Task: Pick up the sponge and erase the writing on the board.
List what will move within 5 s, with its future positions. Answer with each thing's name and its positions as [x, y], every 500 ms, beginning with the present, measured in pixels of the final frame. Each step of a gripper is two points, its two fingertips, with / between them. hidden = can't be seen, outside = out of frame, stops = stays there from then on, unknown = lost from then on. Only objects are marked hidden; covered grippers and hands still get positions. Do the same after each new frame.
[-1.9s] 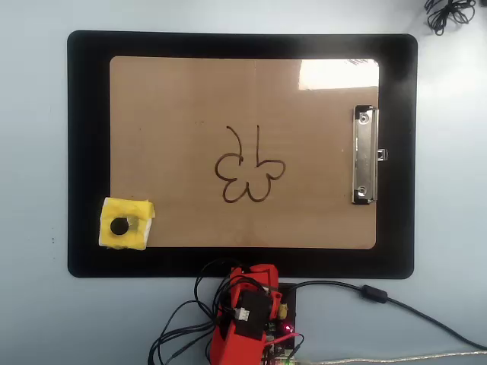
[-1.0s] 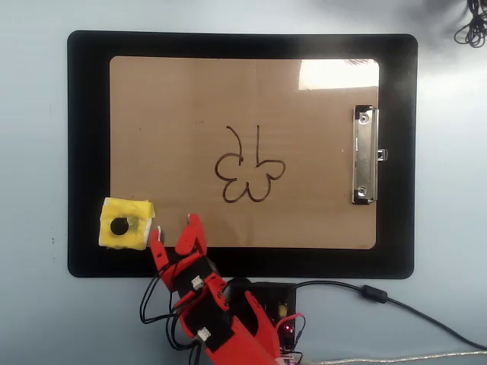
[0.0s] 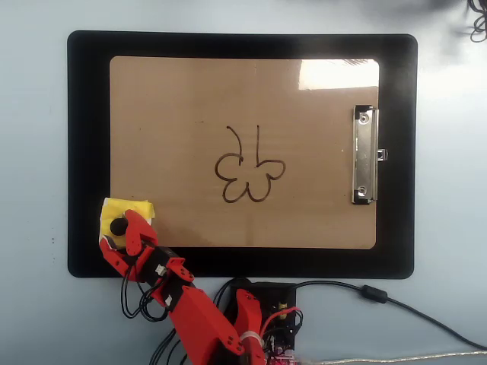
yellow sponge with black knob: [126, 224] [173, 221] [220, 219] [267, 217] [266, 217] [267, 212] [269, 202] [270, 194] [263, 198] [256, 202] [251, 205]
red robot gripper: [103, 237]/[127, 211] [154, 227]/[178, 211] [205, 217]/[228, 210] [256, 207]/[279, 210] [260, 202]/[277, 205] [264, 194]/[277, 197] [267, 182]/[280, 185] [267, 173]/[280, 176] [260, 178]/[274, 180] [254, 182]/[267, 184] [248, 187]/[262, 188]

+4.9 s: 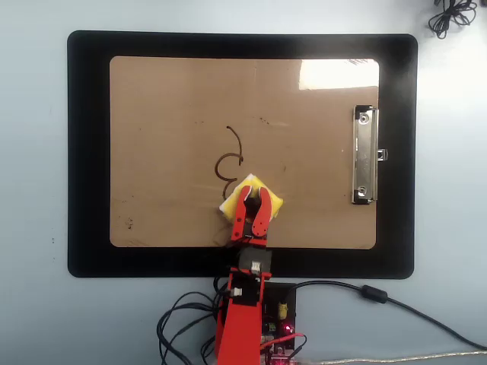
yellow sponge with black knob: [251, 205] [251, 208] [252, 211] [252, 210] [253, 203] [254, 196] [249, 196] [243, 195] [232, 180] [217, 160] [224, 207]
red robot gripper: [248, 186]/[262, 188] [249, 189]/[262, 190] [250, 192]/[263, 193] [251, 191]/[264, 192] [251, 184]/[264, 186] [252, 178]/[265, 180] [244, 176]/[258, 177] [236, 175]/[250, 175] [224, 162]/[238, 161] [208, 141]/[221, 139] [217, 190]/[230, 189]

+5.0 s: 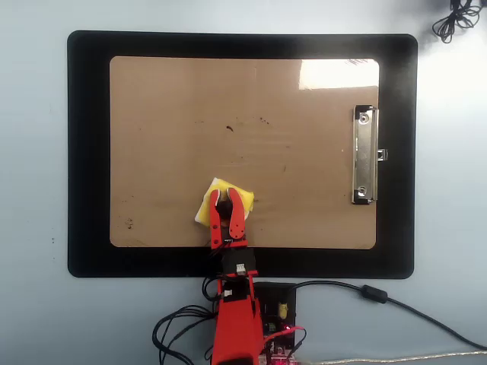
yellow sponge with black knob: [224, 207] [225, 210] [220, 146] [232, 135] [257, 146] [237, 167] [179, 205] [137, 215] [131, 224] stops
red robot gripper: [217, 190]/[230, 189] [218, 193]/[231, 191] [212, 128]/[225, 126] [227, 115]/[240, 115] [254, 127]/[267, 128] [232, 149]/[245, 148] [167, 190]/[180, 185] [120, 200]/[140, 187] [139, 200]/[171, 187] [247, 272]/[259, 274] [248, 274]/[260, 275]

